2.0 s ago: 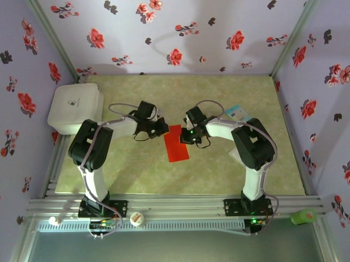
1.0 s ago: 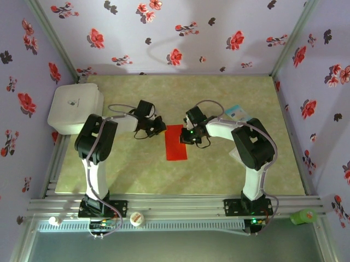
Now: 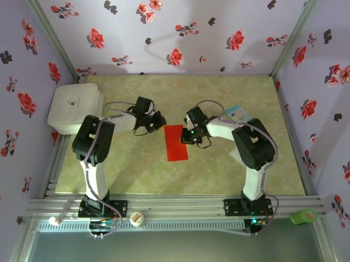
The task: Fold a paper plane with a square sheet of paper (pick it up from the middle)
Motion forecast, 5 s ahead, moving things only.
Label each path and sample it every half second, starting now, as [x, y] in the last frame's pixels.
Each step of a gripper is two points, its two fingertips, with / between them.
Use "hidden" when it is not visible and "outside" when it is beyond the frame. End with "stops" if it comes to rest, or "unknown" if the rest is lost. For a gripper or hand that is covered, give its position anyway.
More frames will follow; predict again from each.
robot's left gripper: [165, 124]/[166, 124] [168, 128]/[168, 127] [164, 126]/[165, 125] [162, 124]/[162, 124] [171, 143]/[171, 143] [168, 148]/[168, 148] [173, 148]/[173, 148] [173, 153]/[173, 153] [172, 160]/[172, 160] [174, 157]/[174, 157] [171, 157]/[171, 157]

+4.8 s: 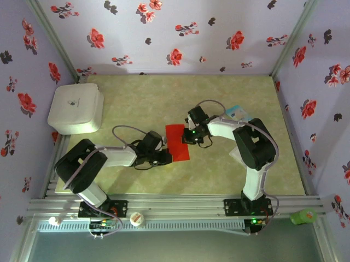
robot's left gripper: [172, 160]/[172, 160] [165, 135]/[165, 135] [171, 127]/[171, 127] [170, 129]/[171, 129] [169, 130]/[170, 130] [169, 131]/[170, 130] [171, 130]/[171, 130] [173, 128]/[176, 127] [170, 125]/[175, 124] [181, 149]/[186, 155] [183, 157]/[188, 167]
robot's right gripper: [184, 143]/[184, 143] [189, 132]/[193, 133] [200, 143]/[203, 146] [193, 148]/[197, 151] [192, 153]/[197, 157] [189, 152]/[194, 156] [186, 147]/[190, 150] [184, 140]/[186, 142] [183, 142]/[185, 144] stops

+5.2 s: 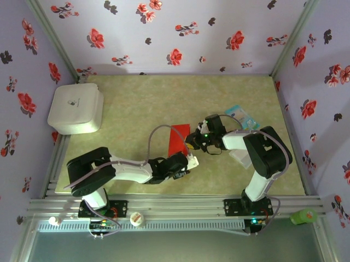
robot's left gripper: [184, 156]/[188, 165] [183, 151]/[187, 158] [185, 154]/[185, 154] [182, 144]/[182, 145] [185, 146]/[185, 146] [186, 147]/[186, 147] [185, 146]/[185, 147] [184, 146]/[184, 146] stops
robot's right gripper: [184, 143]/[185, 143] [185, 142]/[185, 143] [185, 142]/[186, 143] [195, 135]/[200, 139] [201, 144]/[203, 146] [192, 151]/[192, 151] [186, 152]/[187, 152] [189, 153]/[189, 154] [191, 154]/[191, 154] [188, 152]/[188, 152] [186, 151]/[186, 151]

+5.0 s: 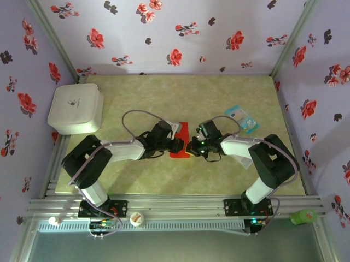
red folded paper: [179, 140] [179, 140] [181, 141] [182, 141] [182, 141] [183, 141] [184, 141] stops
robot's left gripper: [183, 144]/[184, 144] [183, 144]/[184, 144] [181, 143]/[181, 143] [181, 142]/[181, 142] [178, 142]/[179, 142] [177, 142]/[177, 142] [177, 141]/[177, 141] [177, 141]/[177, 141] [177, 142]/[178, 142] stops

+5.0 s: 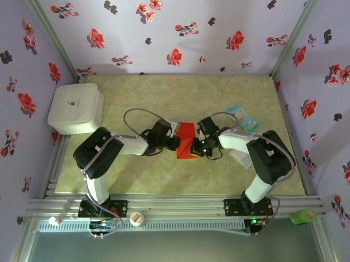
robot's right gripper: [192, 153]/[192, 153] [192, 153]/[192, 153] [192, 153]/[192, 153] [192, 153]/[192, 154] [192, 153]/[192, 153] [188, 145]/[188, 145] [183, 142]/[183, 142] [184, 145]/[184, 145] [188, 141]/[188, 141] [191, 144]/[191, 144] [190, 139]/[190, 139]

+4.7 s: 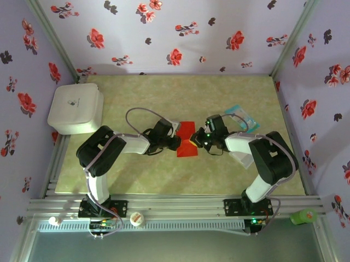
robot's left gripper: [180, 141]/[180, 141] [180, 141]/[180, 141] [180, 141]/[180, 141] [180, 141]/[180, 141] [180, 141]/[180, 141] [180, 141]/[180, 141] [179, 141]/[180, 141] [178, 134]/[180, 134] [186, 146]/[186, 146] [189, 149]/[189, 149] [186, 151]/[187, 151]
robot's right gripper: [191, 140]/[191, 140] [193, 141]/[193, 141] [194, 135]/[194, 135] [194, 138]/[194, 138] [196, 135]/[196, 135] [187, 141]/[187, 141] stops

